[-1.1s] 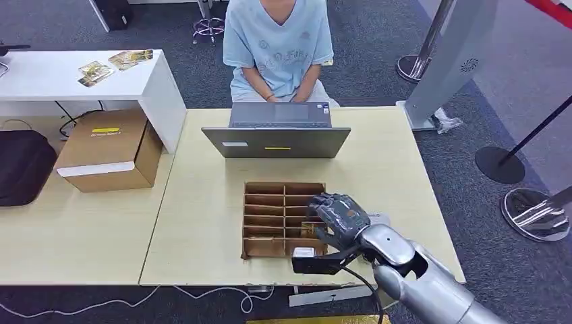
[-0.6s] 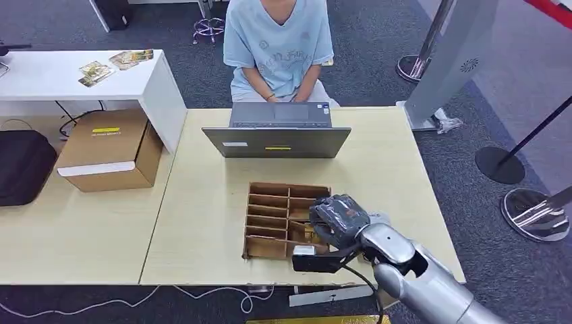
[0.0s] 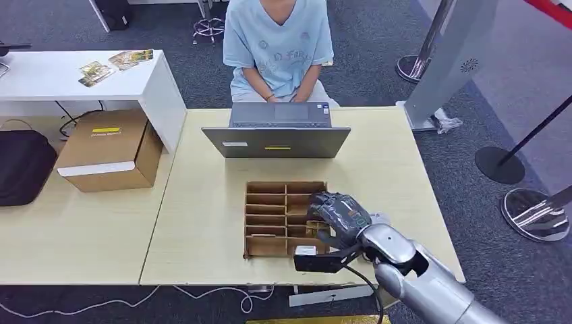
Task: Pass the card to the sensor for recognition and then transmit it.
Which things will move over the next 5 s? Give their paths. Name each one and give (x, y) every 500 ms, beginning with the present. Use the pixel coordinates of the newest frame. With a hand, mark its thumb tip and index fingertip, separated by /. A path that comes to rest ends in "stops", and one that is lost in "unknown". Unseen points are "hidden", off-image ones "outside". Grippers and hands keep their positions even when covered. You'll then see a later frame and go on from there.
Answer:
golden printed card: (318, 229) (319, 228) (320, 228) (320, 226) (322, 222) (323, 218) (324, 210) (327, 196) (322, 173) (316, 128) (315, 85)
robot hand: (318, 233)/(307, 215) (318, 230)/(310, 215) (317, 227)/(312, 216) (317, 224)/(314, 215) (320, 219)/(316, 210) (322, 215)/(319, 206) (328, 203)/(326, 196) (338, 196)/(335, 189) (337, 176)/(334, 169) (335, 134)/(333, 127) (338, 92)/(334, 83)
human hand on the left: (282, 102)/(282, 108) (283, 102)/(283, 108) (283, 102)/(283, 108) (283, 102)/(283, 108) (283, 102)/(283, 108) (283, 102)/(283, 108) (283, 102)/(283, 108) (284, 102)/(284, 108) (285, 102)/(285, 108) (286, 81)/(288, 86) (293, 59)/(297, 66)

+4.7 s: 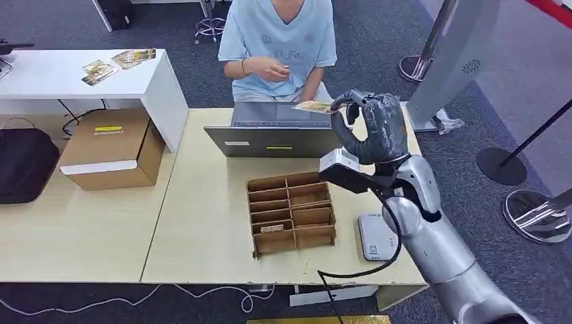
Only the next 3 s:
golden printed card: (314, 107) (316, 70) (308, 52) (293, 48) (278, 45) (284, 63) (294, 87)
robot hand: (335, 115)/(333, 106) (340, 76)/(335, 68) (340, 60)/(332, 47) (338, 59)/(328, 36) (336, 58)/(324, 26) (367, 104)/(363, 79) (405, 160)/(414, 147)
human hand on the left: (286, 66)/(290, 72) (297, 55)/(302, 62) (297, 51)/(304, 57) (289, 52)/(299, 55) (281, 53)/(293, 52) (283, 67)/(289, 73) (287, 86)/(286, 100)

